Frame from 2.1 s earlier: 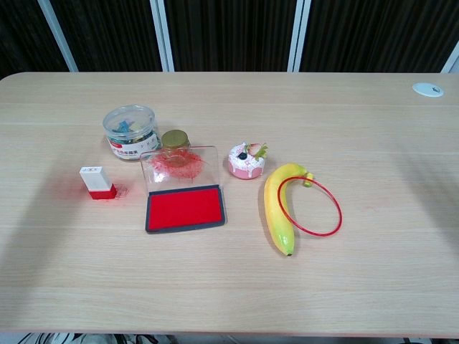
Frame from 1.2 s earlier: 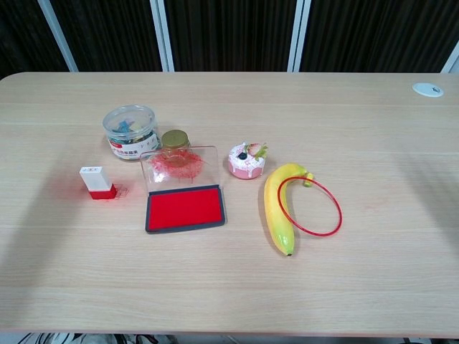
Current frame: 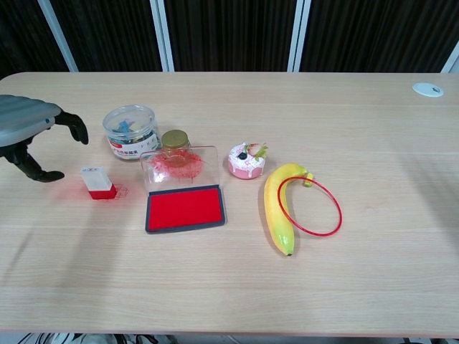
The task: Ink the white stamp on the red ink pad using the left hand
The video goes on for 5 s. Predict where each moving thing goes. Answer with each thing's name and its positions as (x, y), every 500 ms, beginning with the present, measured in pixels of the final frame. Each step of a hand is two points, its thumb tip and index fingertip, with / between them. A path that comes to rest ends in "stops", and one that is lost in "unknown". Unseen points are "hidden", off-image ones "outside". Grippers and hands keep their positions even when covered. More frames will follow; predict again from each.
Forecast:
white stamp with red base: (98, 183) (98, 183) (98, 183) (99, 183) (98, 184) (107, 177) (129, 171) (154, 178) (166, 187) (172, 194) (174, 191)
left robot hand: (63, 175)/(86, 143) (79, 188)/(97, 164) (90, 188)/(104, 171) (95, 187)/(106, 175) (98, 187)/(106, 177) (108, 179)/(116, 169) (130, 174)/(139, 164) (156, 181)/(166, 172) (170, 191)/(180, 181) (174, 199)/(184, 188) (177, 195)/(186, 185)

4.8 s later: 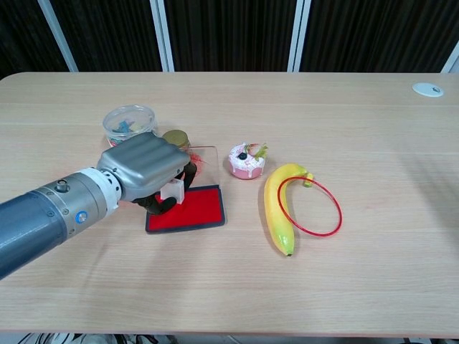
white stamp with red base: (174, 196) (175, 183) (179, 190) (177, 197) (173, 191) (153, 171) (90, 168) (101, 168) (110, 176) (109, 178) (105, 179)
left robot hand: (176, 200)/(185, 190) (180, 188)/(189, 178) (181, 194)/(191, 185) (179, 201)/(188, 191) (176, 195)/(185, 185) (156, 176)/(165, 166) (93, 173)/(102, 164) (104, 173)/(111, 164) (114, 181)/(121, 172) (113, 183)/(119, 174) (108, 183)/(115, 176)

